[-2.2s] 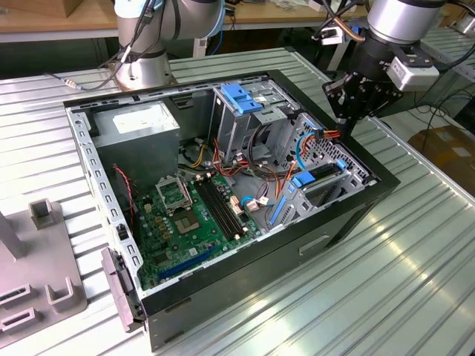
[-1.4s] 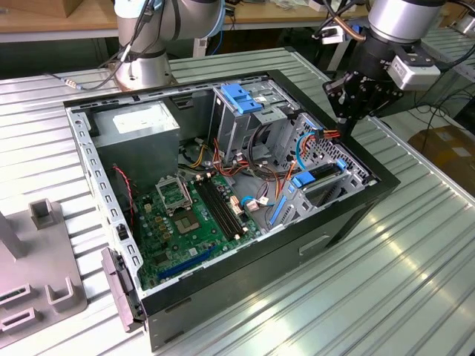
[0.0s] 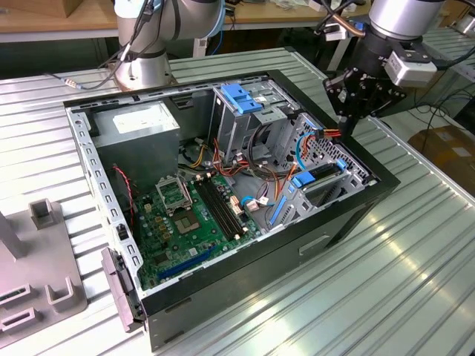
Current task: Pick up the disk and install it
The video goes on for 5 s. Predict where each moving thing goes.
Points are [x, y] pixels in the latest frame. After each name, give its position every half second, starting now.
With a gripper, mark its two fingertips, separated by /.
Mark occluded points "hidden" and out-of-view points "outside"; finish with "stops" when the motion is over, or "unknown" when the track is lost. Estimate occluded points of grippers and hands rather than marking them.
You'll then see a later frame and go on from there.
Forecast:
black SATA power connector: [344, 134] [344, 135] [344, 136] [343, 137] [343, 138] [342, 139] [342, 140] [342, 141] [341, 142] stops
gripper: [343, 128]/[347, 128] [340, 129]/[343, 129] [340, 130]/[343, 130] [340, 132]/[344, 132] [341, 133]/[345, 134] [341, 134]/[345, 135] [342, 135]/[345, 136] [342, 136]/[346, 137] stops

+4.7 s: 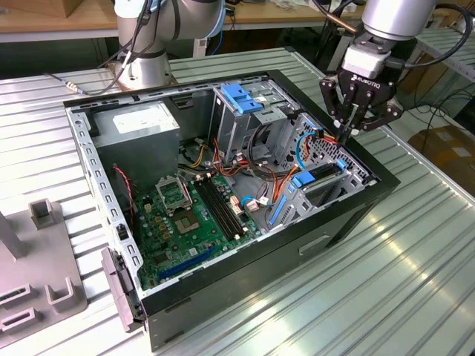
black SATA power connector: [340, 143] [338, 145] [337, 146] [335, 147] [333, 149] [332, 150] [330, 151] [328, 151] stops
gripper: [342, 138]/[345, 139] [341, 139]/[344, 141] [340, 140]/[344, 142] [337, 141]/[340, 143] [334, 142]/[337, 144] [333, 142]/[336, 144] [333, 145]/[336, 147] [330, 144]/[333, 146] stops

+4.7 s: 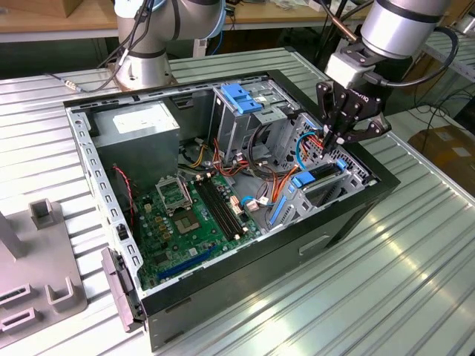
black SATA power connector: [326, 151] [326, 151] [326, 152] [327, 154] [325, 156] [325, 158] [326, 161] stops
gripper: [330, 144]/[332, 146] [330, 144]/[332, 147] [330, 145]/[333, 147] [332, 147]/[335, 150] [330, 149]/[333, 152] [328, 152]/[331, 155] [332, 157]/[335, 160] stops

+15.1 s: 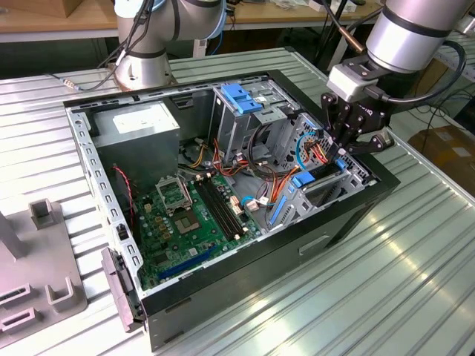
gripper: [334, 157]/[334, 157] [335, 156]/[335, 156] [336, 152]/[336, 152] [334, 148]/[334, 148] [336, 140]/[336, 140] [333, 135]/[334, 135] [327, 129]/[328, 129] [324, 127]/[324, 127] stops

